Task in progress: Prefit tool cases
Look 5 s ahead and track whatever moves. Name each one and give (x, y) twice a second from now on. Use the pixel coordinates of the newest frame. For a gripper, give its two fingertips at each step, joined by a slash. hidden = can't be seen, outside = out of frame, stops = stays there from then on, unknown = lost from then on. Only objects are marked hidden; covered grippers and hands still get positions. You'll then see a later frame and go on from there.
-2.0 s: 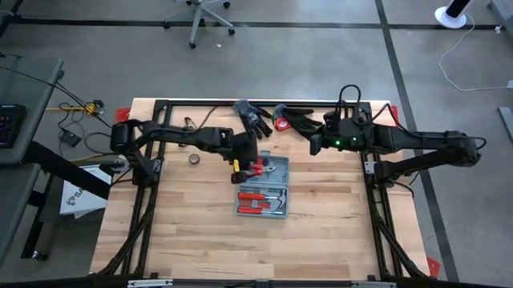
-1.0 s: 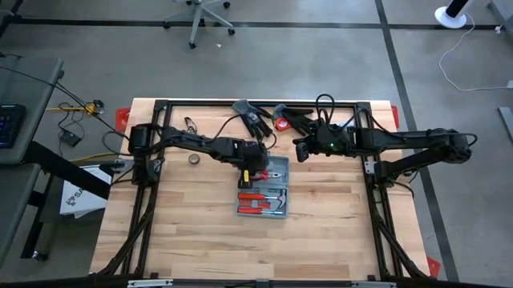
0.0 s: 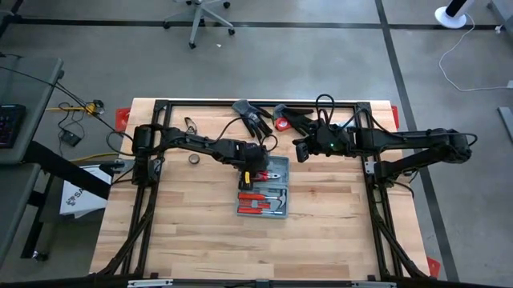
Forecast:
robot's left gripper: (256, 169)/(255, 172) (255, 166)/(255, 170) (250, 158)/(251, 163) (235, 157)/(237, 161) (231, 166)/(233, 170) (231, 164)/(233, 168) (231, 160)/(233, 165) (228, 150)/(231, 154) (208, 149)/(212, 152) (200, 144)/(205, 146) (199, 151)/(206, 155)
robot's right gripper: (294, 142)/(294, 142) (293, 143)/(293, 143) (286, 153)/(286, 153) (265, 174)/(265, 174) (265, 179)/(265, 179) (264, 170)/(264, 170) (264, 174)/(264, 174) (275, 147)/(275, 147) (313, 139)/(313, 139) stops

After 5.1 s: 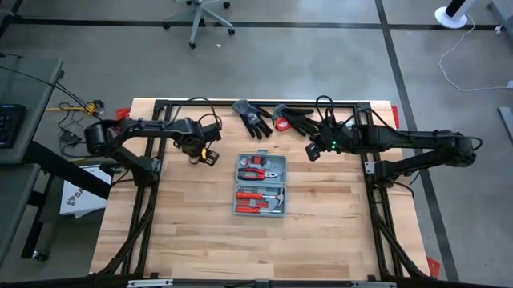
black tape roll: (194, 159) (194, 159) (194, 159) hidden hidden hidden hidden hidden hidden hidden (244, 161)
robot's left gripper: (196, 154)/(203, 158) (195, 157)/(202, 160) (195, 163)/(200, 165) (203, 163)/(203, 163) (239, 149)/(239, 149) (251, 166)/(251, 166) (248, 163)/(248, 164) (247, 162)/(249, 164) (247, 162)/(251, 166) (241, 149)/(244, 153) (237, 161)/(240, 165)
robot's right gripper: (310, 138)/(310, 138) (311, 138)/(311, 138) (311, 138)/(311, 138) (311, 138)/(311, 138) (310, 137)/(310, 137) (304, 142)/(304, 142) (304, 143)/(304, 143) (304, 143)/(304, 143) (300, 141)/(300, 141) (283, 148)/(283, 148) (255, 159)/(255, 159)

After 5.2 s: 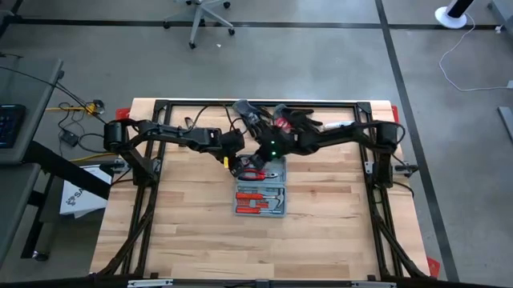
robot's left gripper: (236, 161)/(240, 165) (234, 160)/(237, 164) (237, 156)/(241, 160) (241, 162)/(244, 166) (242, 162)/(245, 166) (242, 151)/(245, 156) (242, 146)/(245, 151) (242, 146)/(245, 150) (242, 146)/(245, 150) (242, 146)/(245, 150) (247, 137)/(250, 141)
robot's right gripper: (248, 160)/(248, 160) (248, 166)/(248, 166) (248, 161)/(248, 161) (251, 166)/(251, 166) (251, 160)/(251, 160) (262, 144)/(262, 144) (274, 124)/(274, 124) (275, 127)/(275, 127) (279, 134)/(279, 134) (283, 144)/(283, 144) (283, 127)/(283, 127)

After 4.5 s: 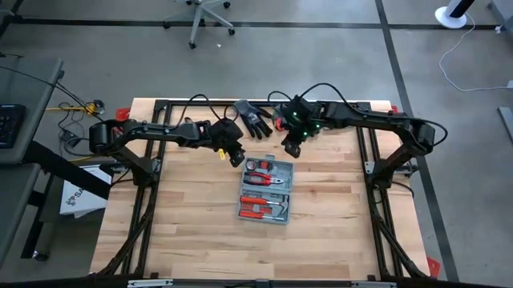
red-handled pliers: (263, 179) (263, 179) (263, 179) (263, 179) (263, 179) (263, 179) (262, 179) (258, 177) (256, 178) (254, 179) (252, 180)
black tape roll: (251, 165) (251, 165) (251, 165) (251, 165) (251, 165) (251, 165) (250, 165) (244, 165) (241, 167) (239, 168) (236, 170)
red tape measure: (282, 123) (283, 124) (284, 125) (291, 135) (305, 154) (319, 162) stops
robot's left gripper: (242, 146)/(245, 150) (247, 137)/(250, 141) (248, 142)/(251, 146) (244, 145)/(247, 149) (241, 146)/(244, 151) (240, 145)/(243, 149) (237, 160)/(240, 164) (234, 164)/(237, 168) (225, 158)/(228, 163) (232, 150)/(235, 154) (246, 130)/(248, 134)
robot's right gripper: (283, 144)/(283, 144) (283, 127)/(283, 127) (278, 121)/(278, 121) (292, 139)/(292, 139) (304, 159)/(304, 159) (308, 158)/(308, 158) (297, 179)/(297, 179) (285, 170)/(285, 170) (285, 171)/(285, 171) (283, 173)/(283, 173) (303, 159)/(303, 159)

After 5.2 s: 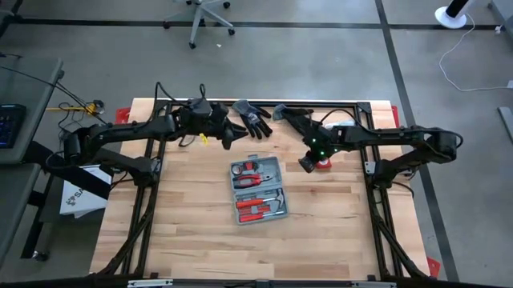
red tape measure: (323, 162) (323, 162) (322, 162) (314, 160) (289, 151) (292, 152) (295, 154) (297, 156) (302, 156) stops
robot's right gripper: (304, 160)/(305, 160) (301, 161)/(305, 155) (299, 164)/(304, 158) (292, 158)/(292, 158) (283, 135)/(283, 135) (289, 133)/(289, 133) (294, 164)/(294, 164) (294, 175)/(294, 175) (309, 157)/(309, 157) (312, 162)/(313, 162) (305, 176)/(311, 175)

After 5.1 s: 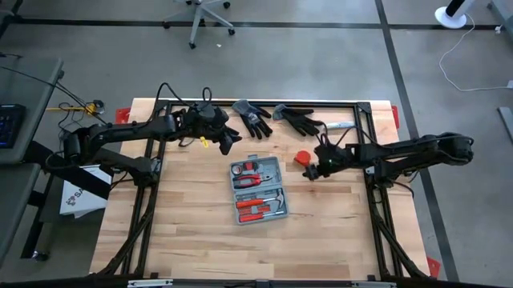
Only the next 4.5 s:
robot's left gripper: (239, 134)/(241, 138) (239, 134)/(241, 138) (239, 133)/(241, 137) (238, 132)/(241, 136) (238, 132)/(241, 136) (238, 132)/(241, 136) (240, 130)/(243, 134) (240, 130)/(242, 134) (232, 136)/(235, 140) (216, 148)/(219, 153)
robot's right gripper: (303, 176)/(310, 174) (301, 167)/(307, 166) (298, 155)/(304, 155) (296, 156)/(304, 154) (293, 159)/(299, 155) (291, 153)/(298, 152) (299, 155)/(310, 147) (301, 164)/(309, 152) (300, 162)/(307, 154) (297, 159)/(305, 153)

